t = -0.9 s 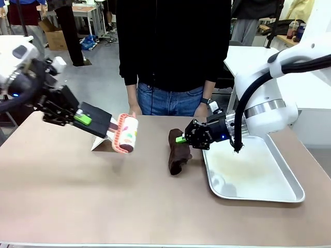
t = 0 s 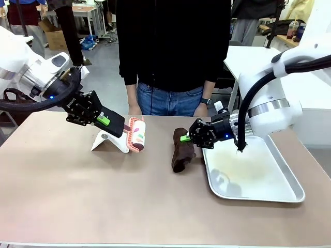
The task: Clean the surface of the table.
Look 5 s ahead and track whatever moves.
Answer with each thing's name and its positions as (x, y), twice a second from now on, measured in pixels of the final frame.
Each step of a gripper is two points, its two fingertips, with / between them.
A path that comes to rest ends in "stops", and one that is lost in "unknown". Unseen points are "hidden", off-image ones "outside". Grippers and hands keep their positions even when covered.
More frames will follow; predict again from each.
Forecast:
pink lint roller with black handle: (124, 129) (124, 125) (123, 124) (120, 127) (118, 129) (118, 128) (120, 129) (119, 129) stops
dark brown cloth: (183, 150) (180, 153) (178, 156) stops
robot's left gripper: (109, 124)/(105, 127) (108, 122)/(104, 125) (112, 116)/(108, 118) (108, 118)/(103, 119) (109, 120)/(105, 121) (111, 118)/(106, 119) (113, 119)/(108, 120) (112, 119)/(107, 121) (110, 120)/(105, 121) (109, 118)/(98, 122) (104, 109)/(83, 117)
robot's right gripper: (182, 142)/(181, 140) (182, 144)/(181, 142) (177, 153)/(176, 151) (177, 151)/(176, 150) (178, 151)/(176, 149) (178, 152)/(177, 150) (179, 152)/(177, 150) (179, 152)/(177, 151) (179, 152)/(177, 151) (180, 156)/(175, 150) (183, 158)/(171, 144)

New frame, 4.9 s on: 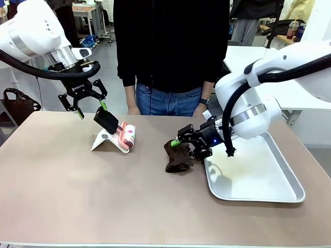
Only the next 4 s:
robot's left gripper: (106, 111)/(86, 119) (101, 104)/(79, 114) (92, 98)/(72, 111) (46, 104)/(39, 123) (11, 113)/(19, 135) (18, 98)/(28, 123) (16, 100)/(26, 125) stops
robot's right gripper: (183, 158)/(172, 145) (185, 157)/(171, 142) (199, 149)/(178, 140) (211, 136)/(190, 123) (241, 135)/(234, 109) (264, 137)/(268, 110) (262, 134)/(266, 108) stops

